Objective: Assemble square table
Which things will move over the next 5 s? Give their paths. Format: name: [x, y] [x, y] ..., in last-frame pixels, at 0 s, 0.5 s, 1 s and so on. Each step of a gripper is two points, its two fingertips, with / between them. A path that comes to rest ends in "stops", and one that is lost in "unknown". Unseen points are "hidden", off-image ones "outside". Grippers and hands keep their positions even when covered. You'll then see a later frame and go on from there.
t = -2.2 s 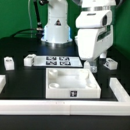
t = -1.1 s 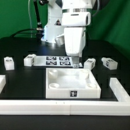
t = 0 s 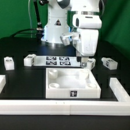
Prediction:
white square tabletop: [72, 83] [72, 83] [72, 83] [72, 83] [71, 82] [83, 85] [92, 88] [92, 89] stops
gripper: [83, 66]/[79, 62] [77, 68]/[74, 63] [74, 76]/[72, 70] [74, 74]/[73, 72] [73, 73]/[73, 73] [80, 76]/[80, 76] [92, 80]/[92, 79] [93, 81]/[91, 77] [94, 83]/[90, 76] [94, 83]/[90, 76] [102, 63]/[105, 59]

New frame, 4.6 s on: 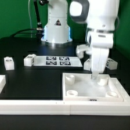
white table leg with tags: [110, 64] [110, 64] [110, 64] [110, 64] [110, 64] [110, 64] [110, 64] [110, 64] [110, 64] [110, 63] [108, 60]
gripper: [94, 79]/[93, 73] [104, 61]/[108, 58] [105, 61]/[115, 58] [115, 59]/[127, 57] [107, 56]/[120, 56] [106, 56]/[118, 56] [108, 58]/[121, 58] [108, 62]/[121, 62] [106, 65]/[119, 65] [108, 65]/[117, 65] [110, 65]/[115, 65]

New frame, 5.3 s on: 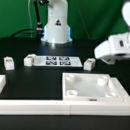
white table leg with tags: [107, 58] [99, 48] [101, 48] [101, 44] [108, 45] [115, 46] [110, 56] [111, 58] [114, 66] [116, 74] [115, 77]
gripper: [109, 62]/[115, 62] [99, 49]/[106, 49] [100, 49]/[107, 48] [98, 40]/[107, 39] [104, 38]/[113, 37] [114, 36]/[123, 35] [107, 45]/[116, 45] [106, 48]/[115, 48] [114, 62]/[123, 62] [112, 65]/[121, 64] [112, 70]/[121, 69]

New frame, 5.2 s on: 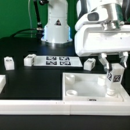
white table leg with tags: [114, 78] [115, 81] [115, 83] [115, 83] [115, 83] [115, 83] [115, 83] [114, 83] [112, 81] [112, 82] [113, 82]
gripper: [111, 70]/[120, 69] [112, 74]/[121, 74] [107, 75]/[125, 73] [106, 75]/[126, 73] [106, 78]/[127, 76] [108, 78]/[129, 74] [104, 79]/[125, 75] [109, 77]/[119, 76] [108, 75]/[119, 77] [112, 75]/[119, 79] [108, 74]/[124, 78]

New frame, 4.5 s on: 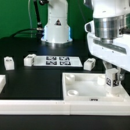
white table leg with tags: [112, 82] [113, 82] [114, 82] [114, 82] [113, 83] [113, 83] [115, 85] [115, 86] stops
gripper: [112, 75]/[119, 79] [108, 74]/[124, 78] [103, 76]/[127, 77] [103, 80]/[123, 77] [108, 79]/[119, 79] [111, 78]/[119, 81] [113, 79]/[120, 83] [106, 78]/[129, 81] [107, 82]/outside [112, 81]/[123, 81] [110, 81]/[120, 84]

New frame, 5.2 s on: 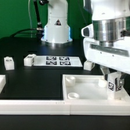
gripper: [110, 81]/[118, 84] [111, 80]/[119, 84] [105, 80]/[129, 84] [104, 83]/[128, 81] [110, 82]/[122, 82] [110, 81]/[120, 83] [114, 80]/[118, 85] [110, 79]/[128, 85] [106, 81]/outside [104, 85]/[124, 82] [108, 84]/[119, 84]

